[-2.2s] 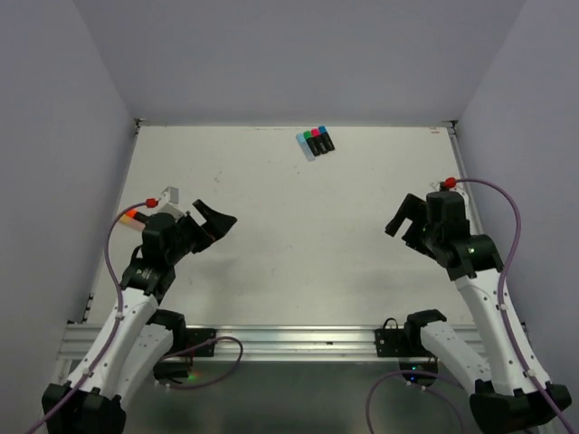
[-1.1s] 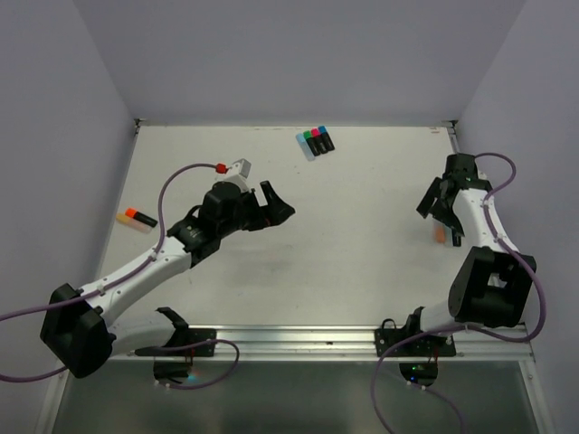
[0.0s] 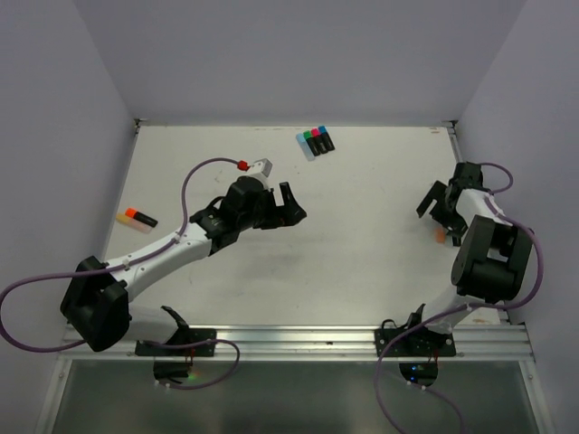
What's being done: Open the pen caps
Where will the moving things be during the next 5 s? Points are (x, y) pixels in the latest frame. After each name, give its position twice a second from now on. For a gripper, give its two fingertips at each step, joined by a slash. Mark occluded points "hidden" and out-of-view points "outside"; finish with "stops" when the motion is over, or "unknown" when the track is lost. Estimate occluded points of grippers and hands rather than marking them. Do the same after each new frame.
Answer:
grey highlighter body with orange tip: (438, 221) hidden hidden hidden (315, 229) (299, 238) (297, 234) (283, 220) (257, 200) (251, 223) (252, 238)
pale orange cap: (440, 236) (430, 233) (413, 226) (368, 235) (324, 247) (307, 254) (305, 250) (302, 261) (302, 284) hidden (325, 247)
robot's left gripper: (279, 216)/(305, 214) (278, 216)/(304, 214) (269, 216)/(295, 215) (267, 220)/(290, 218) (286, 226)/(302, 222) (290, 229)/(305, 225) (302, 227)/(303, 227) (294, 226)/(296, 225) (262, 189)/(264, 188) (252, 215)/(254, 214) (252, 231)/(254, 230)
robot's right gripper: (422, 217)/(447, 232) (413, 222)/(436, 234) (416, 221)/(419, 222) (367, 226)/(372, 226) (317, 243)/(321, 241) (302, 248)/(306, 246) (298, 245)/(303, 243) (293, 247)/(297, 245) (300, 281)/(305, 278) (302, 269)/(308, 267) (332, 237)/(338, 236)

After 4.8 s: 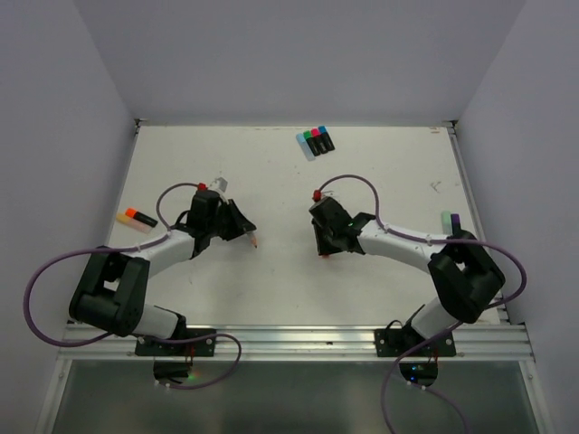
grey highlighter body with orange tip: (251, 234) (256, 246) (260, 247) (282, 244) (303, 245) (309, 245) stops
pale orange cap: (325, 252) (326, 236) (322, 232) stops
robot's left gripper: (251, 227)/(253, 227) (259, 239)/(261, 239) (260, 240)/(266, 238) (253, 232)/(268, 229) (258, 222)/(273, 220) (266, 226)/(282, 223) (269, 230)/(284, 228) stops
robot's right gripper: (320, 249)/(325, 248) (322, 232)/(328, 232) (315, 231)/(330, 229) (321, 215)/(347, 213) (410, 206)/(438, 215) (425, 221)/(452, 231) (429, 223)/(455, 234) (427, 222)/(452, 232) (426, 220)/(449, 229) (420, 218)/(443, 226) (422, 217)/(441, 225)

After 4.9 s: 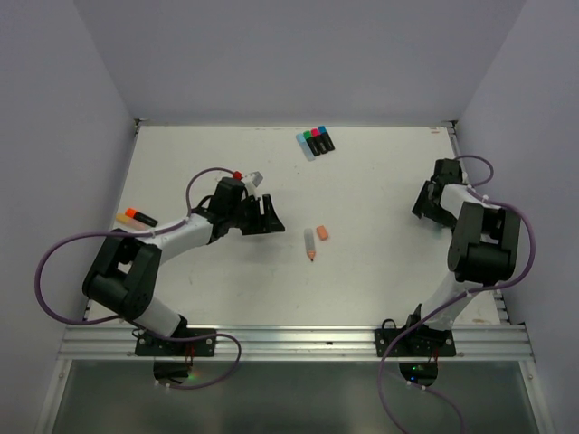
pale green highlighter body: (445, 229) (429, 220) (404, 210) (358, 220) (325, 235) (314, 239) (312, 239) (309, 239) (303, 235) (290, 262) (293, 253)
pale green cap: hidden hidden hidden (331, 215) (320, 221) (310, 226) (308, 225) (306, 224) (299, 220) (275, 184) (256, 193)
robot's left gripper: (268, 230)/(283, 228) (267, 231)/(282, 230) (270, 227)/(283, 226) (288, 220)/(297, 220) (301, 224)/(311, 222) (304, 226)/(315, 224) (307, 224)/(313, 222) (310, 221)/(313, 220) (303, 221)/(305, 220) (273, 169)/(276, 167) (246, 178)/(249, 177)
robot's right gripper: (421, 217)/(443, 226) (427, 219)/(433, 221) (394, 217)/(400, 218) (351, 224)/(357, 224) (319, 238)/(324, 237) (313, 239)/(317, 238) (309, 242)/(314, 240) (307, 240)/(314, 237) (302, 240)/(304, 239) (290, 274)/(294, 272) (290, 252)/(294, 251)

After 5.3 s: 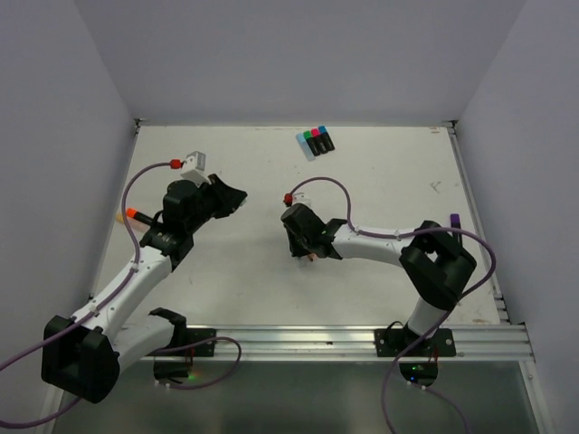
grey highlighter body with orange tip: (309, 245) (309, 245) (309, 245) (309, 245) (303, 247) (297, 249) stops
pale green cap: (242, 200) (245, 205) (246, 208) (246, 209) (247, 209) (256, 212) (299, 220) (329, 222) stops
robot's left gripper: (241, 194)/(244, 193) (245, 197)/(248, 197) (245, 201)/(249, 200) (246, 201)/(249, 201) (246, 202)/(249, 201) (250, 204)/(253, 204) (303, 214)/(306, 214) (334, 222)/(338, 223) (333, 221)/(337, 221) (329, 220)/(342, 222) (338, 193)/(356, 198)
robot's right gripper: (293, 248)/(297, 246) (289, 245)/(299, 242) (291, 235)/(308, 230) (304, 238)/(317, 236) (298, 245)/(308, 243) (291, 246)/(302, 244) (356, 205)/(386, 214) (397, 207)/(425, 223) (406, 210)/(434, 227) (412, 214)/(440, 231) (433, 222)/(459, 241)

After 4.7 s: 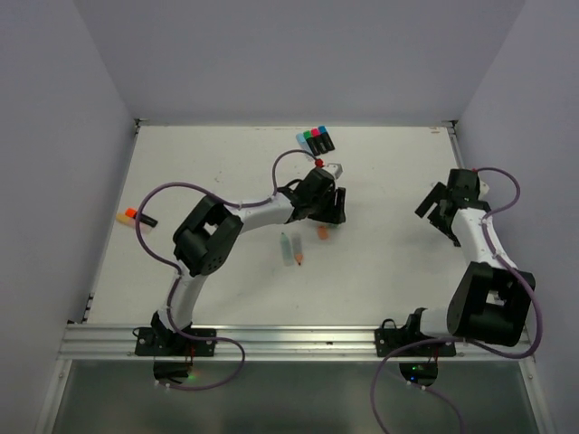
black highlighter body with purple tip: (456, 232) (456, 232) (454, 230) (451, 227) (385, 213) (329, 222) (306, 234) (303, 232) stops
purple cap: hidden hidden hidden hidden (353, 189) (324, 206) (299, 218) (297, 217) (295, 216) (297, 213) hidden
robot's left gripper: (329, 216)/(344, 219) (342, 181)/(360, 186) (345, 186)/(362, 191) (336, 195)/(353, 201) (301, 206)/(314, 209) (291, 207)/(304, 207) (291, 210)/(303, 209) (292, 211)/(302, 210) (294, 211)/(300, 210) (299, 209)/(300, 209) (301, 214)/(301, 213)
robot's right gripper: (424, 217)/(450, 235) (442, 219)/(467, 238) (441, 224)/(463, 242) (449, 230)/(452, 232) (401, 203)/(406, 205) (318, 232)/(323, 231) (304, 236)/(309, 234) (299, 235)/(304, 233) (298, 235)/(303, 233) (297, 233)/(303, 231) (293, 232)/(302, 228)

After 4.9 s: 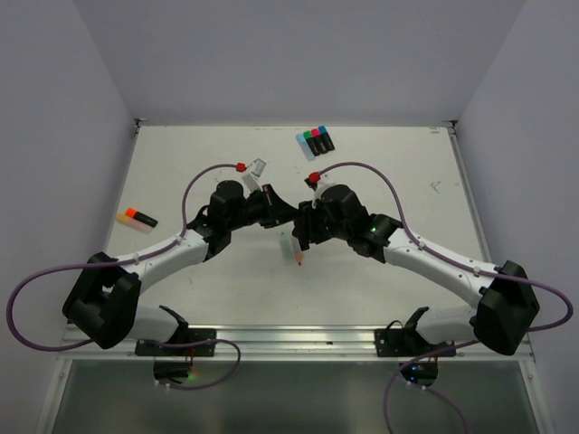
black highlighter body with purple tip: (301, 233) (292, 235) (284, 248) (275, 257) (270, 255) stops
purple cap: hidden (274, 200) (246, 181) (224, 178) (226, 190) (229, 192) (258, 201) (300, 215) (332, 229) (338, 236) (338, 238)
robot's left gripper: (300, 213)/(301, 213) (293, 208)/(294, 208) (233, 163)/(234, 162) (219, 176)/(220, 176) (226, 187)/(227, 186) (228, 187)/(229, 187) (241, 192)/(241, 192) (320, 209)/(321, 209) (346, 227)/(348, 227) (338, 233)/(340, 233) (335, 232)/(350, 233)
robot's right gripper: (294, 232)/(302, 229) (288, 229)/(294, 226) (281, 263)/(287, 260) (267, 261)/(274, 258) (263, 254)/(270, 251) (261, 254)/(275, 248) (284, 227)/(301, 223) (372, 212)/(390, 216) (374, 224)/(392, 227) (372, 227)/(390, 230) (371, 229)/(389, 232)

